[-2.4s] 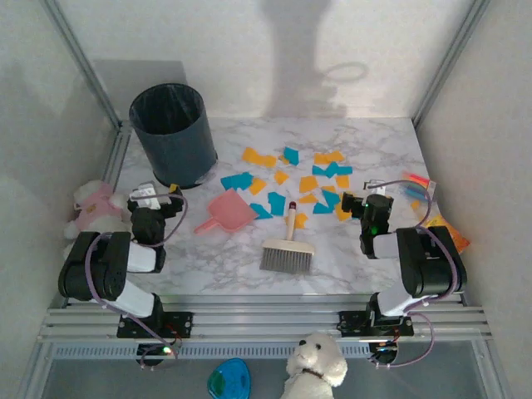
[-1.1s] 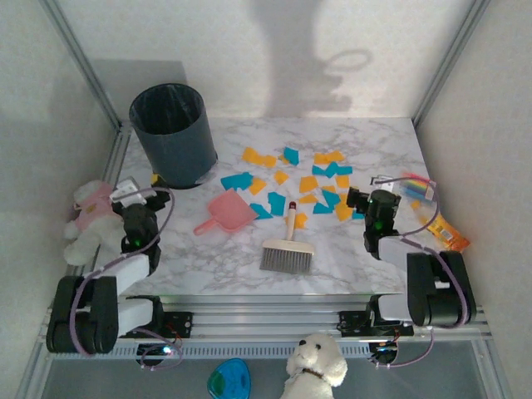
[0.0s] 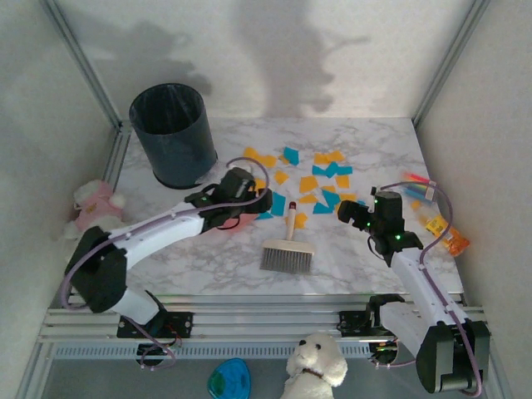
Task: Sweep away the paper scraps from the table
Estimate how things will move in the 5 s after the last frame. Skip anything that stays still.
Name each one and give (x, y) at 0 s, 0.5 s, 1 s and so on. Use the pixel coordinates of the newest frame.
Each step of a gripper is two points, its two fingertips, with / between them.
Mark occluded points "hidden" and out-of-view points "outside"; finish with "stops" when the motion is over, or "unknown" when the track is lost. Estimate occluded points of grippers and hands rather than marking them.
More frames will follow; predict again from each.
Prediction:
wooden hand brush: (288, 248) (288, 248) (288, 248) (288, 248) (284, 248) (280, 243) (277, 235) (279, 229) (283, 223) stops
robot's left gripper: (242, 196)/(266, 196) (275, 213)/(291, 218) (282, 220)/(294, 223) (287, 227)/(297, 231) (287, 230)/(295, 233) (286, 228)/(290, 230) (286, 213)/(290, 216) (292, 206)/(295, 210) (299, 204)/(301, 209) stops
robot's right gripper: (345, 207)/(372, 216) (345, 211)/(372, 220) (346, 212)/(373, 221) (345, 214)/(372, 223) (345, 215)/(372, 224) (346, 216)/(373, 225) (337, 211)/(362, 220) (326, 199)/(341, 207) (319, 191)/(329, 198) (309, 193)/(317, 198) (299, 195)/(304, 199)

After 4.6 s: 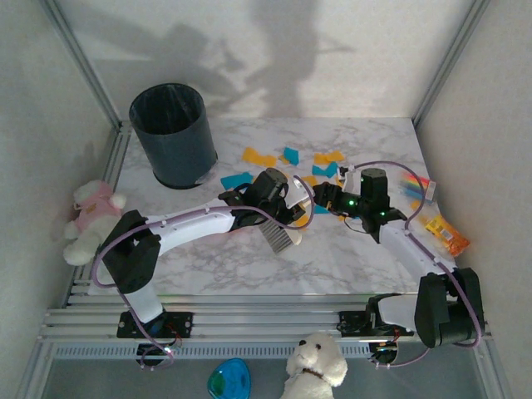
wooden hand brush: (283, 222) (284, 222) (291, 218) (297, 214) (304, 210) (313, 205) (316, 204) (317, 205) (319, 205) (326, 205) (333, 205)
pink dustpan: (229, 212) (229, 212) (229, 212) (229, 212) (229, 212) (229, 212) (229, 212) (229, 212) (234, 213) (246, 214) (259, 216)
robot's left gripper: (300, 204)/(303, 209) (300, 204)/(303, 209) (298, 204)/(301, 209) (288, 199)/(294, 208) (239, 174)/(255, 184) (207, 194)/(224, 204) (201, 210)/(215, 220) (202, 216)/(213, 226) (203, 223)/(211, 230) (203, 225)/(208, 229) (226, 220)/(230, 225)
robot's right gripper: (307, 193)/(314, 198) (297, 195)/(303, 199) (297, 195)/(300, 197) (306, 190)/(310, 192) (316, 184)/(320, 186) (323, 175)/(329, 177) (327, 177)/(333, 179) (327, 177)/(332, 179) (327, 178)/(333, 181) (329, 179)/(335, 182) (339, 176)/(344, 179)

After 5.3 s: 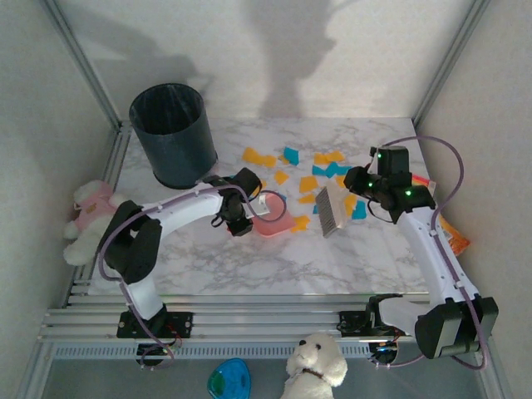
wooden hand brush: (338, 205) (340, 209) (340, 209) (340, 210) (340, 210) (339, 211) (339, 211) (337, 212) (330, 209) (319, 207) (313, 214)
pink dustpan: (267, 217) (275, 224) (274, 227) (274, 227) (274, 227) (273, 227) (272, 226) (271, 220) (271, 208) (266, 200) (260, 205)
robot's left gripper: (242, 224)/(244, 229) (250, 229)/(252, 235) (250, 229)/(254, 243) (247, 232)/(252, 244) (249, 229)/(254, 241) (248, 234)/(252, 242) (248, 235)/(250, 241) (246, 228)/(249, 234) (247, 217)/(250, 222) (237, 211)/(242, 217) (230, 216)/(234, 223)
robot's right gripper: (349, 178)/(355, 180) (351, 182)/(357, 185) (351, 183)/(357, 186) (351, 184)/(357, 187) (351, 184)/(357, 187) (350, 185)/(356, 187) (350, 185)/(356, 188) (349, 186)/(355, 188) (344, 184)/(350, 186) (328, 180)/(333, 182) (320, 188)/(325, 190)

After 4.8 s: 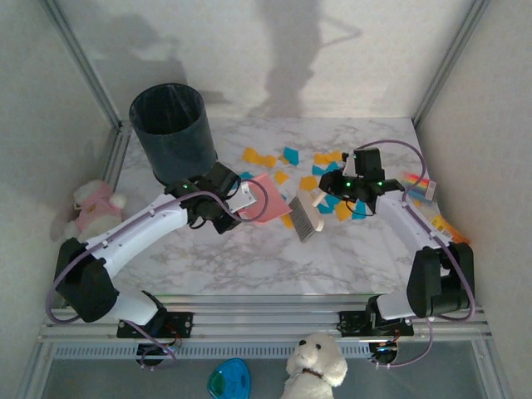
wooden hand brush: (312, 210) (315, 218) (323, 216) (325, 214) (333, 207) (331, 211) (326, 213) (317, 213) (315, 214) (314, 214) (309, 217)
pink dustpan: (259, 200) (262, 214) (265, 232) (265, 241) (268, 239) (270, 238) (273, 236) stops
orange paper scrap: (292, 219) (297, 225) (302, 226) (303, 225) (303, 224) (303, 224) (302, 225) (298, 227) (293, 230) stops
robot's left gripper: (231, 214)/(235, 220) (232, 223)/(235, 229) (237, 238)/(240, 244) (238, 245)/(240, 252) (241, 243)/(243, 249) (244, 241)/(247, 247) stops
robot's right gripper: (321, 184)/(326, 186) (325, 192)/(331, 194) (330, 190)/(336, 191) (329, 190)/(335, 191) (332, 188)/(339, 187) (327, 190)/(334, 189) (320, 193)/(327, 192) (310, 195)/(316, 193) (307, 196)/(313, 194) (310, 195)/(316, 193) (304, 198)/(310, 197)

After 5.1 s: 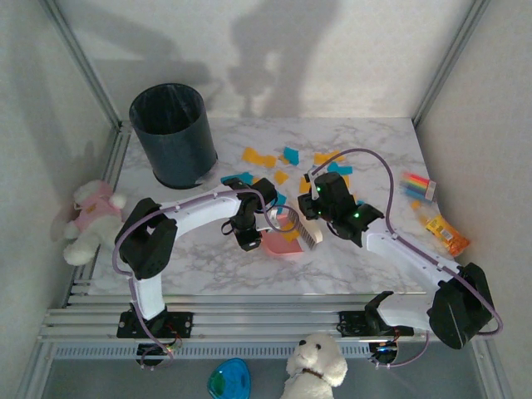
wooden hand brush: (308, 218) (313, 213) (325, 211) (330, 211) (321, 215) (315, 216) (318, 214) (309, 219) (329, 213) (353, 207) (361, 205)
pink dustpan: (275, 235) (275, 235) (277, 233) (278, 232) (278, 232) (278, 232) (278, 232) (278, 232) (280, 228) stops
blue paper scrap: hidden hidden hidden (309, 214) (304, 216) (293, 222) (287, 224) (287, 224) (288, 222) stops
robot's left gripper: (248, 241)/(251, 246) (248, 240)/(251, 246) (249, 240)/(252, 246) (251, 237)/(254, 243) (251, 238)/(254, 243) (250, 238)/(253, 243) (250, 238)/(253, 243) (251, 237)/(254, 243) (253, 235)/(256, 240) stops
robot's right gripper: (303, 199)/(309, 197) (310, 193)/(316, 192) (326, 187)/(333, 186) (319, 193)/(326, 191) (306, 201)/(313, 198) (302, 205)/(308, 202) (309, 199)/(315, 197) (301, 203)/(307, 200) (318, 193)/(325, 191) (357, 185)/(365, 186) (360, 184)/(367, 185)

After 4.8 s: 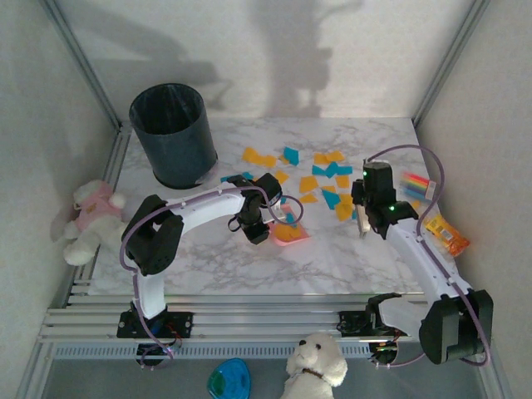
wooden hand brush: (362, 205) (358, 208) (355, 215) (359, 214) (369, 206) (374, 201) (364, 206) (354, 208) (343, 212) (333, 217) (336, 215)
pink dustpan: (283, 227) (285, 227) (289, 228) (291, 228) (293, 227) (296, 226) (298, 228) stops
orange paper scrap: (288, 232) (290, 233) (294, 235) (296, 235) (298, 234) (301, 234) (303, 236) stops
blue paper scrap: (290, 219) (294, 220) (297, 221) (299, 222) (302, 221) (304, 221) stops
blue paper scrap: (331, 199) (331, 199) (331, 200) (331, 201) (331, 201) (331, 201) (331, 201) (328, 203) (318, 211) (308, 219) (309, 217)
orange paper scrap: (343, 210) (343, 211) (341, 212) (339, 214) (340, 214) (341, 214) (340, 215) (334, 215) (321, 215) (309, 215) (309, 214)
blue paper scrap: (358, 211) hidden (358, 211) (358, 211) (358, 211) (358, 211) (357, 213) (349, 220) (334, 226) (320, 232) (321, 233)
robot's left gripper: (256, 234)/(259, 239) (259, 234)/(263, 240) (263, 236)/(266, 241) (263, 236)/(267, 241) (267, 231)/(270, 237) (269, 235)/(272, 240) stops
robot's right gripper: (363, 184)/(370, 185) (356, 185)/(363, 185) (351, 196)/(358, 197) (361, 185)/(369, 186) (380, 175)/(388, 176) (374, 180)/(382, 180) (359, 185)/(366, 185) (347, 191)/(354, 190) (333, 196)/(340, 195) (328, 199)/(335, 198) (334, 196)/(340, 195)

